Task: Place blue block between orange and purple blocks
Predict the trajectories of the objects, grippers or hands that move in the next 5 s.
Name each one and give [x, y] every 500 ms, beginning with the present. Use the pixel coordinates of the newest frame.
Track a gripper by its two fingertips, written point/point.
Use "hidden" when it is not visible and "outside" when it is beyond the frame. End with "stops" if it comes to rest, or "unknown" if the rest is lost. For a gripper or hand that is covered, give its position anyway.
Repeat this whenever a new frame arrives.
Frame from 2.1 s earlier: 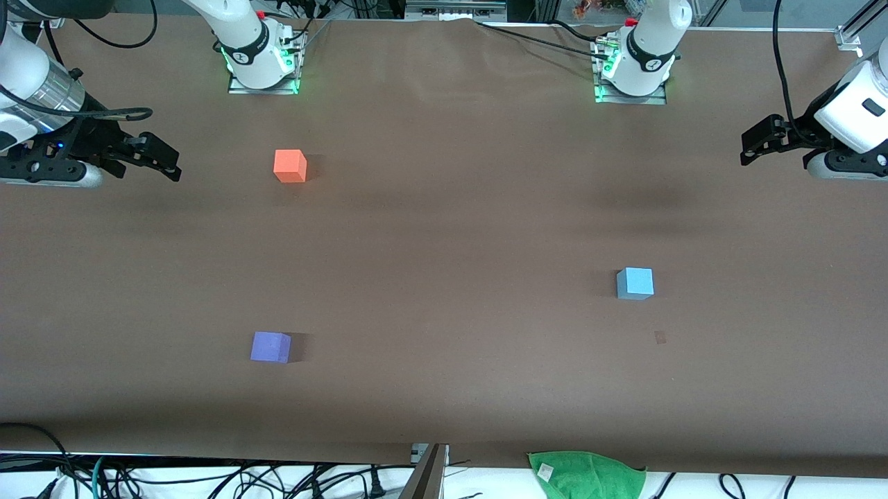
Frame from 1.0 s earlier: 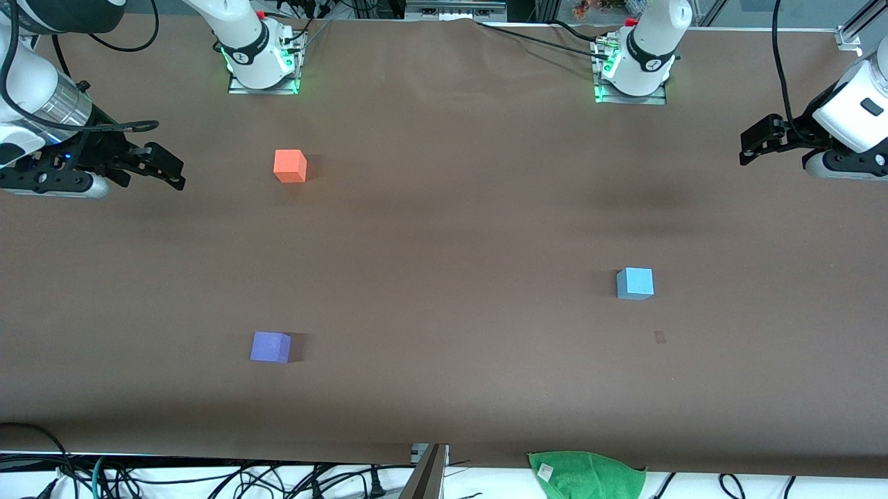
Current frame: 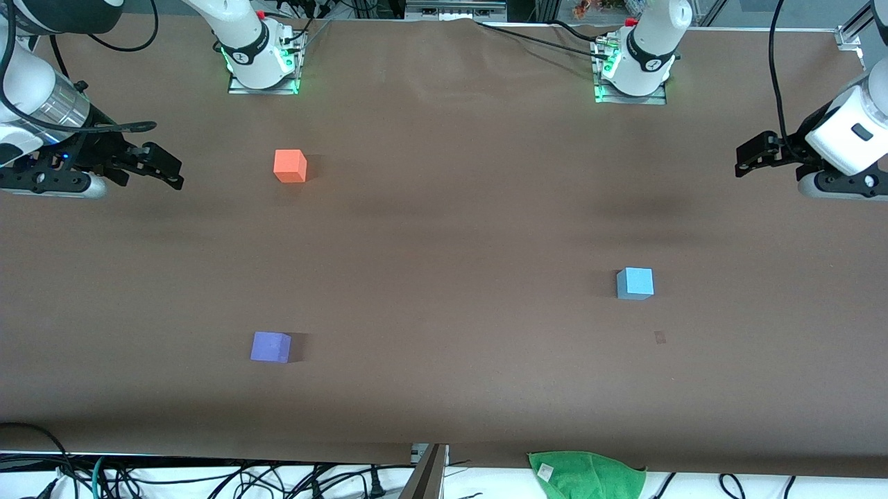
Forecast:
light blue block: [635, 283] [635, 283] [635, 283] [635, 283] [633, 283] [620, 277] [569, 262] [490, 247] [445, 238] [437, 238] [437, 238]
robot's left gripper: [738, 171]/[795, 175] [716, 210]/[766, 213] [662, 274]/[703, 277] [619, 287]/[656, 291] [613, 283]/[639, 287] [614, 284]/[636, 287] [565, 258]/[589, 262] [463, 236]/[485, 241] [425, 238]/[446, 240] [416, 240]/[453, 243] [475, 205]/[521, 204]
robot's right gripper: [129, 182]/[179, 185] [128, 181]/[178, 185] [129, 181]/[179, 184] [129, 181]/[180, 184] [130, 181]/[180, 184] [130, 181]/[180, 184] [131, 179]/[181, 182] [130, 179]/[180, 182] [120, 187]/[169, 192] [139, 209]/[186, 214] [167, 226]/[211, 231]

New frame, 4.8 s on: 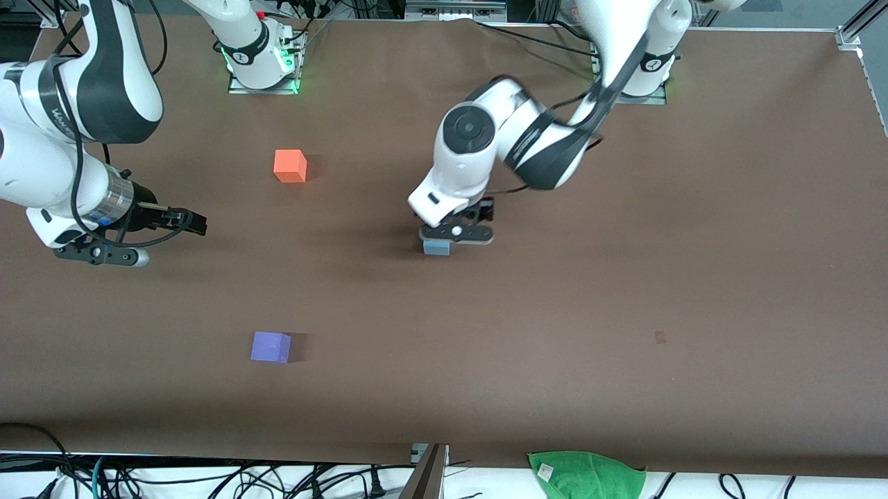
light blue block: [437, 238] [437, 238] [437, 238] [437, 238] [437, 238] [437, 238] [437, 238] [406, 254] [308, 261] [289, 254] [283, 244]
robot's left gripper: [431, 219]/[472, 221] [568, 206]/[619, 202] [656, 193]/[711, 184] [672, 201]/[728, 199] [717, 164]/[774, 168] [728, 168]/[785, 169] [725, 177]/[781, 178] stops
robot's right gripper: [157, 225]/[202, 230] [202, 228]/[242, 233] [316, 233]/[356, 241] [388, 258]/[425, 263] [413, 247]/[449, 251] [421, 235]/[457, 237] [419, 236]/[444, 238] [396, 249]/[417, 252] [288, 260]/[312, 262] [269, 240]/[290, 242] [264, 239]/[296, 241]

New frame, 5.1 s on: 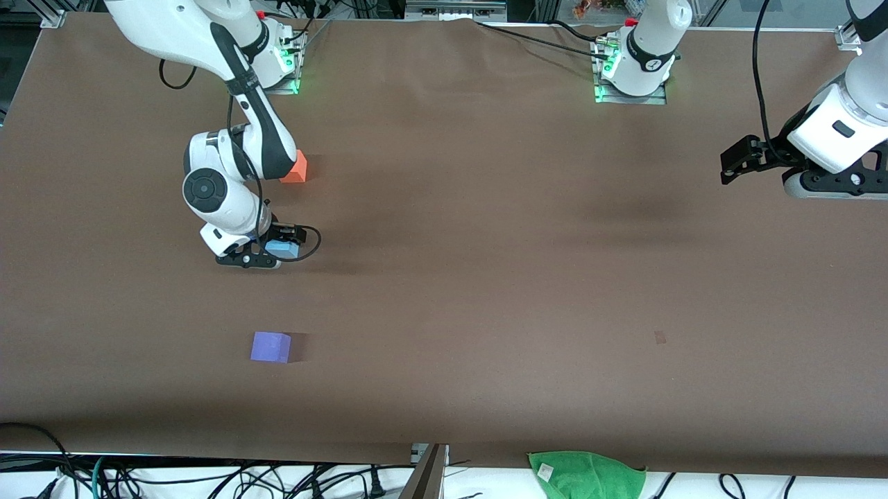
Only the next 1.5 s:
robot's right gripper: [262, 239]/[297, 242] [242, 242]/[282, 244] [195, 217]/[242, 219] [160, 186]/[211, 186]

